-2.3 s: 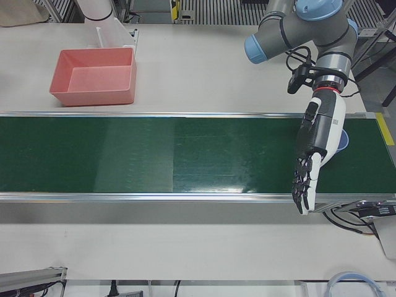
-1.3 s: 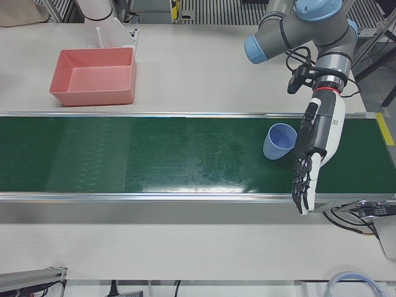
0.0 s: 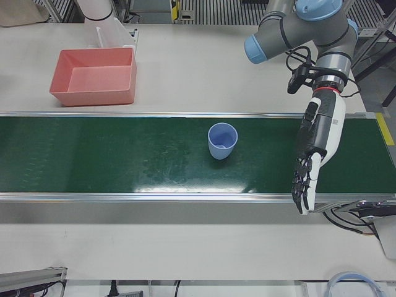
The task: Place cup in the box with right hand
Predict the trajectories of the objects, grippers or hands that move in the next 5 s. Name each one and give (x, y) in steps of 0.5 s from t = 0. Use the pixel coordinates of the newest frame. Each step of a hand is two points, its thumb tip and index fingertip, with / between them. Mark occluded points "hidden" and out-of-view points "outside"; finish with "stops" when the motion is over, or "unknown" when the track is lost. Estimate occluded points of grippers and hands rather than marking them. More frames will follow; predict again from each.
blue plastic cup: (222, 140) (198, 140) (173, 140) (148, 140) (124, 140) (101, 140) (78, 140) (56, 140) (35, 139) (14, 139) (0, 139)

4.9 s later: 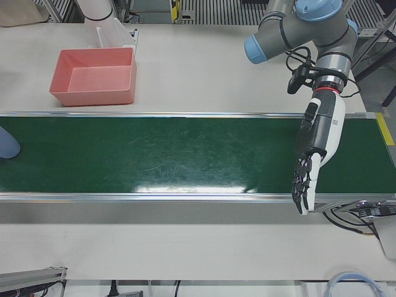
blue plastic cup: (0, 139) hidden hidden hidden hidden hidden hidden hidden (43, 28) (74, 46) (109, 68)
left robot hand: outside outside outside outside outside outside outside outside (30, 22)/(58, 46) (36, 36)/(49, 60) (43, 52)/(39, 75)

